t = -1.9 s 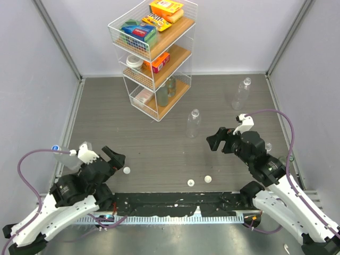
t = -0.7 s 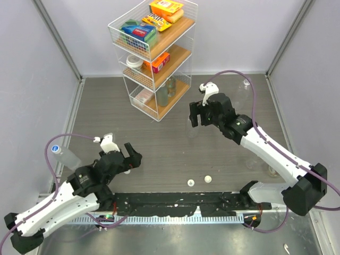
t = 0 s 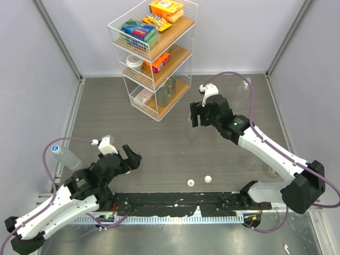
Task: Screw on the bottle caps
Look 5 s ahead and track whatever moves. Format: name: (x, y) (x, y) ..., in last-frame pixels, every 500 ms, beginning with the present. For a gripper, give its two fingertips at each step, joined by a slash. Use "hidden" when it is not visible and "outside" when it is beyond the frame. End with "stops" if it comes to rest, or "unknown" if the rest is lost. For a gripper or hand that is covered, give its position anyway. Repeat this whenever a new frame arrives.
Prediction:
white and blue bottle cap: (208, 179) (208, 179) (208, 179) (208, 179) (208, 179) (208, 179) (208, 179) (208, 179) (208, 176) (207, 174) (185, 155)
robot's left gripper: (124, 161)/(141, 156) (128, 162)/(145, 158) (129, 162)/(145, 157) (128, 163)/(145, 158) (128, 163)/(145, 158) (128, 163)/(145, 158) (128, 163)/(144, 159) (128, 164)/(144, 159) (128, 164)/(144, 159) (133, 163)/(148, 158) (170, 156)/(177, 156)
robot's right gripper: (192, 118)/(208, 113) (197, 143)/(212, 139) (207, 165)/(221, 165) (208, 174)/(219, 174) (210, 177)/(220, 178) (209, 179)/(217, 180) (208, 181)/(216, 181) (209, 181)/(216, 182) (210, 178)/(212, 178) (210, 175)/(211, 175) (184, 151)/(184, 150)

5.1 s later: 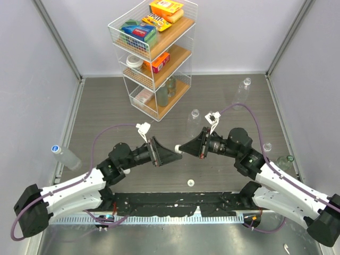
white and blue bottle cap: (178, 149) (178, 148) (177, 151) (176, 151) (175, 151) (174, 151) (172, 151) (163, 152) (161, 151) (160, 151) (156, 150)
robot's left gripper: (178, 155)/(181, 155) (174, 147)/(170, 151) (176, 148)/(174, 149) (176, 148)/(175, 149) (176, 148)/(175, 149) (176, 149)/(175, 150) (175, 149)/(175, 150) (162, 150)/(161, 150) (161, 150)/(163, 149) (159, 151)/(162, 150) (155, 148)/(158, 148)
robot's right gripper: (180, 148)/(180, 148) (180, 145)/(180, 145) (178, 148)/(178, 148) (177, 149)/(177, 149) (175, 149)/(175, 149) (175, 149)/(175, 149) (175, 150)/(175, 147) (185, 148)/(192, 140) (218, 138)/(233, 135) (197, 149)/(212, 143) (189, 138)/(204, 129)

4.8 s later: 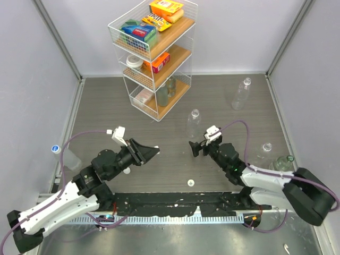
white and blue bottle cap: (157, 150) (155, 149) (155, 149) (155, 148) (158, 146) (161, 144) (164, 145) (164, 148) stops
clear plastic bottle: (193, 124) (193, 124) (195, 122) (195, 120) (191, 129) (186, 142) (184, 150) (182, 155) stops
robot's left gripper: (156, 149)/(159, 148) (154, 148)/(158, 148) (153, 148)/(157, 148) (154, 148)/(158, 147) (151, 145)/(155, 145) (157, 135)/(162, 134) (161, 144)/(167, 144) (161, 146)/(166, 146) (161, 148)/(167, 148) (160, 147)/(166, 147) (163, 148)/(169, 148)
robot's right gripper: (190, 141)/(206, 132) (185, 132)/(201, 124) (188, 130)/(203, 123) (186, 123)/(201, 117) (188, 125)/(195, 120) (176, 150)/(182, 140) (185, 155)/(189, 146) (184, 160)/(187, 150) (184, 159)/(187, 149) (184, 159)/(188, 149) (187, 164)/(190, 154)

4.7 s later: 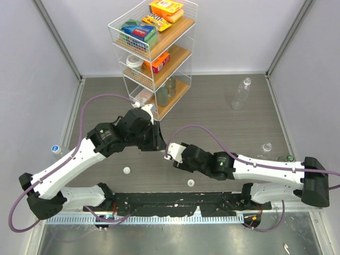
white and blue bottle cap: (163, 148) (164, 149) (165, 150) (166, 146) (170, 148) (173, 150) (173, 153) (169, 141) (172, 129) (166, 127) (167, 127)
clear plastic bottle: (181, 156) (182, 157) (183, 158) (184, 155) (187, 156) (190, 158) (190, 160) (184, 154) (182, 144) (178, 142) (179, 141)
robot's left gripper: (161, 147)/(167, 147) (161, 148)/(167, 148) (160, 147)/(165, 147) (163, 143)/(167, 143) (167, 147)/(172, 147) (171, 149)/(176, 150) (173, 154)/(179, 160) (166, 149)/(177, 159) (153, 125)/(166, 125) (153, 118)/(166, 116) (159, 123)/(170, 120)
robot's right gripper: (184, 161)/(187, 151) (188, 166)/(191, 155) (185, 165)/(188, 154) (183, 162)/(187, 151) (186, 164)/(190, 154) (187, 166)/(191, 156) (183, 173)/(185, 162) (174, 158)/(179, 147) (176, 150)/(183, 141) (172, 149)/(179, 141) (174, 147)/(181, 138)

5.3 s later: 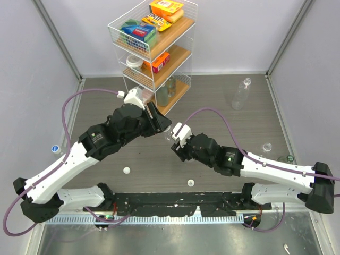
white and blue bottle cap: (167, 127) (166, 129) (170, 134) (172, 141) (172, 141) (170, 124) (171, 124) (171, 125) (171, 128) (171, 143) (172, 154)
clear plastic bottle: (178, 142) (178, 142) (182, 147) (184, 154) (184, 152) (182, 139) (182, 138) (183, 139) (183, 142) (185, 154) (186, 162)
robot's left gripper: (160, 124)/(171, 121) (163, 125)/(168, 123) (170, 129)/(175, 131) (179, 144)/(180, 150) (164, 129)/(175, 144) (152, 110)/(170, 110) (159, 117)/(174, 115) (167, 120)/(174, 119) (170, 121)/(175, 121) (176, 137)/(179, 141) (177, 153)/(176, 160)
robot's right gripper: (174, 148)/(180, 139) (174, 149)/(180, 140) (172, 155)/(176, 145) (177, 174)/(176, 162) (175, 162)/(177, 150) (178, 145)/(184, 135) (179, 144)/(185, 134) (180, 144)/(186, 135) (181, 145)/(186, 136) (182, 162)/(184, 151) (181, 177)/(179, 165)

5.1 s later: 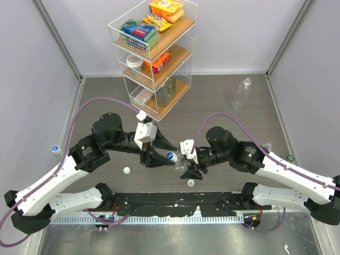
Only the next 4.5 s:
white and blue bottle cap: (172, 157) (172, 142) (174, 125) (173, 122) (174, 123) (173, 124) (173, 129) (173, 136) (175, 146) (177, 151)
clear plastic bottle: (186, 163) (186, 152) (186, 138) (185, 136) (185, 137) (184, 137) (186, 142) (187, 149) (189, 156) (189, 160)
robot's left gripper: (177, 150)/(176, 164) (151, 120)/(164, 129) (155, 116)/(174, 110) (158, 119)/(175, 111) (167, 121)/(177, 116) (170, 120)/(176, 118) (172, 122)/(178, 120) (176, 131)/(181, 132) (181, 140)/(183, 145) (182, 149)/(182, 156)
robot's right gripper: (181, 177)/(179, 165) (178, 161)/(179, 149) (183, 143)/(189, 134) (185, 141)/(191, 132) (185, 142)/(191, 132) (185, 142)/(191, 132) (185, 144)/(191, 135) (183, 157)/(186, 146) (184, 167)/(184, 156) (184, 172)/(182, 160)

